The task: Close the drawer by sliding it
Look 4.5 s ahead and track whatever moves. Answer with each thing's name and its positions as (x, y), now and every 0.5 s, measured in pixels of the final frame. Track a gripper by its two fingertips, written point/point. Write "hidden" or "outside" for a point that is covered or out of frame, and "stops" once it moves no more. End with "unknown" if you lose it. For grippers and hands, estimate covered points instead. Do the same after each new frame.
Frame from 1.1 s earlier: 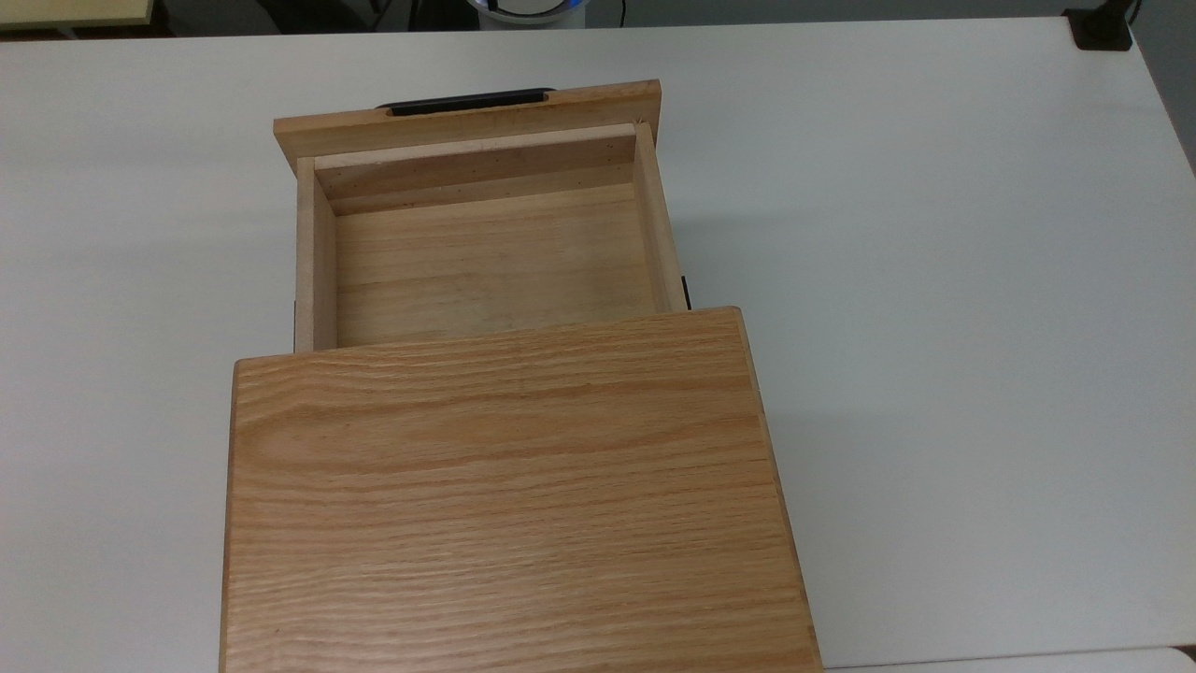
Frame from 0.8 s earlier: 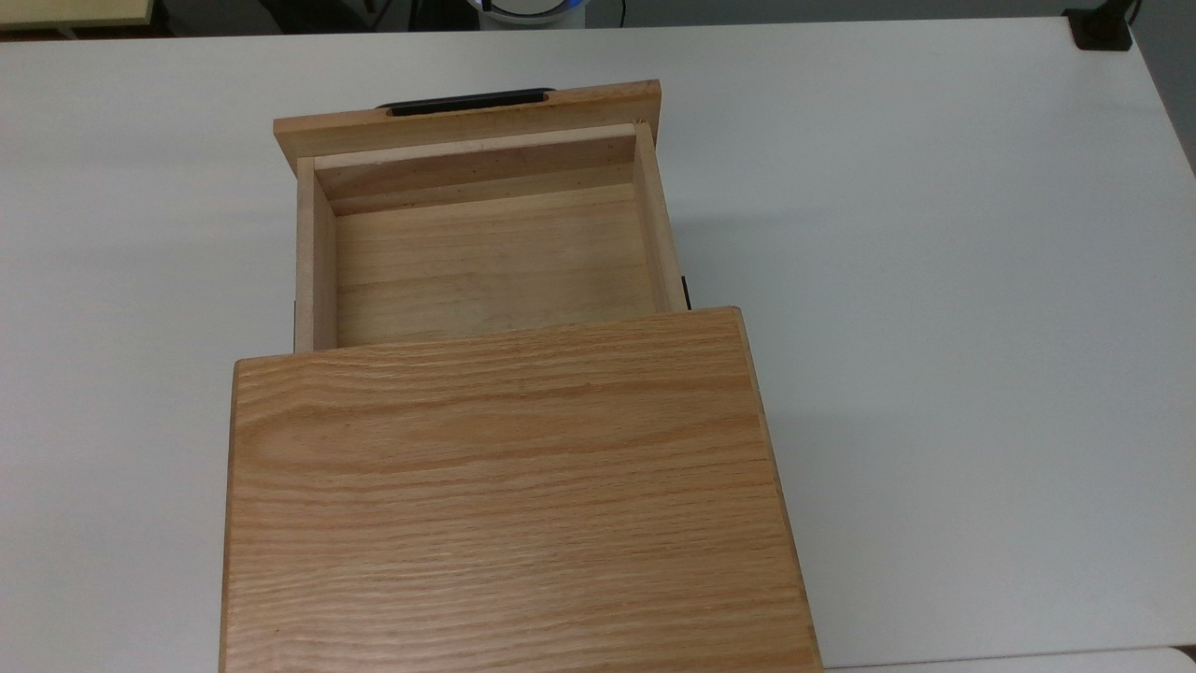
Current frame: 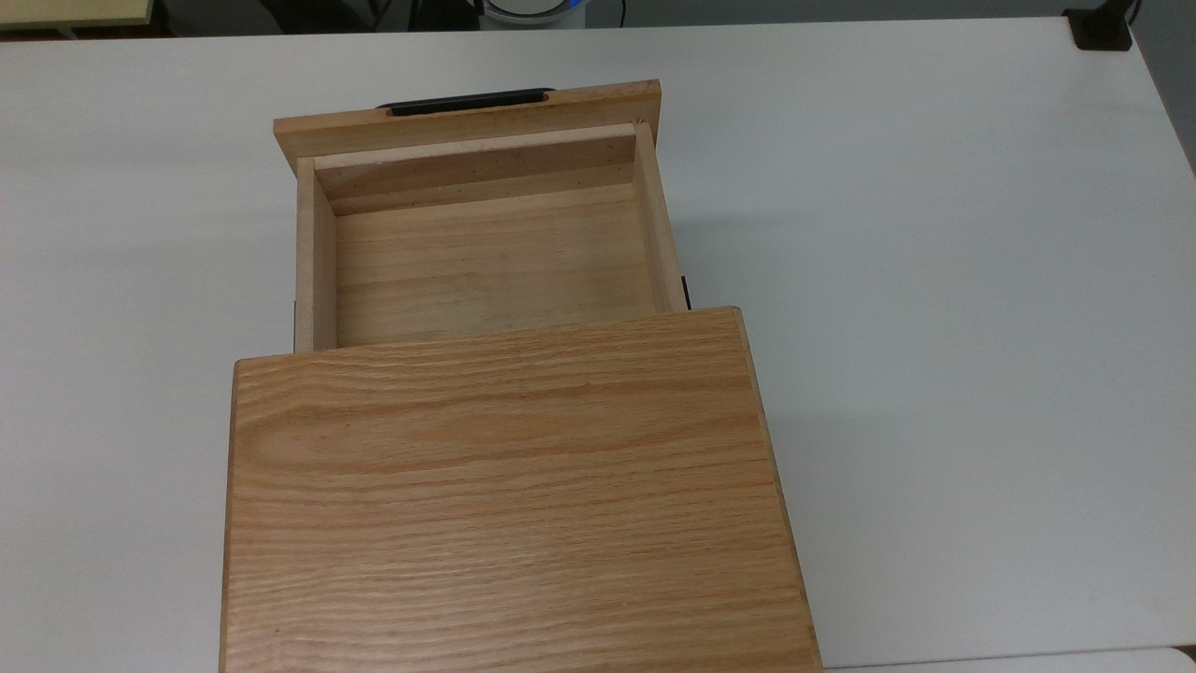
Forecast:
wooden drawer with black handle: (486, 262) (486, 262) (486, 262) (492, 316) (498, 388) (505, 460) (509, 494) (510, 513) stops
black two-finger gripper: outside (426, 28)/(435, 28) (441, 87)/(450, 87) (455, 163)/(465, 163) (464, 235)/(473, 235) (482, 301)/(491, 301) (480, 328)/(489, 328) (478, 343)/(487, 343) (464, 287)/(480, 288) (441, 189)/(469, 191)

